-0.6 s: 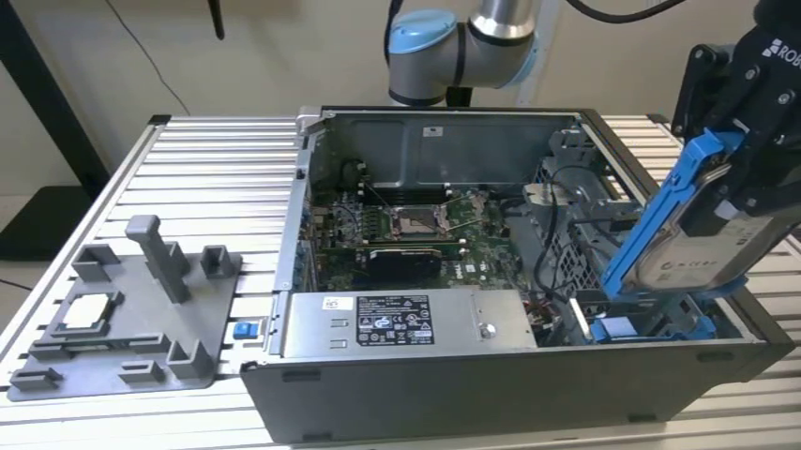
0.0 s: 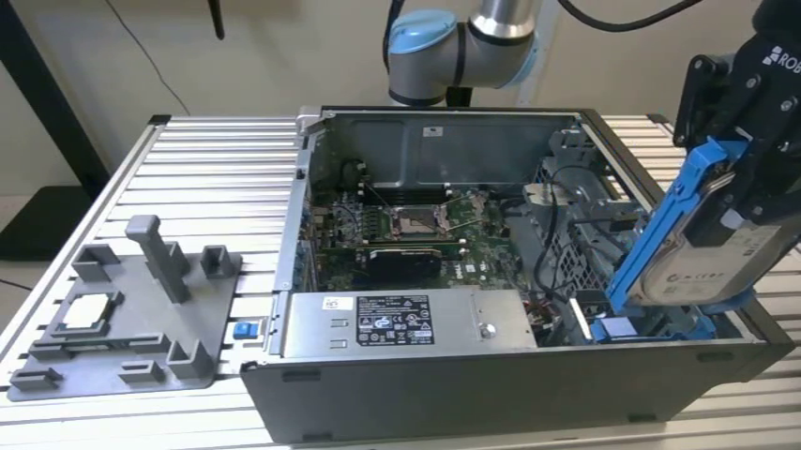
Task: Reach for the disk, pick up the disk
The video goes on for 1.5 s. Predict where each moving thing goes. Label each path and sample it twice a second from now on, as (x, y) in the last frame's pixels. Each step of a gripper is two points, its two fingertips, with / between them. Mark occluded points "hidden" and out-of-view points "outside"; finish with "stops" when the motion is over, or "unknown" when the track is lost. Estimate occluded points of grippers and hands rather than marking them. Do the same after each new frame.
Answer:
hard disk in blue caddy: (715, 230) (709, 235) (705, 239) (701, 241)
gripper: (697, 227)/(697, 227) (691, 234)/(691, 234) (684, 238)/(684, 238) (682, 241)/(682, 241)

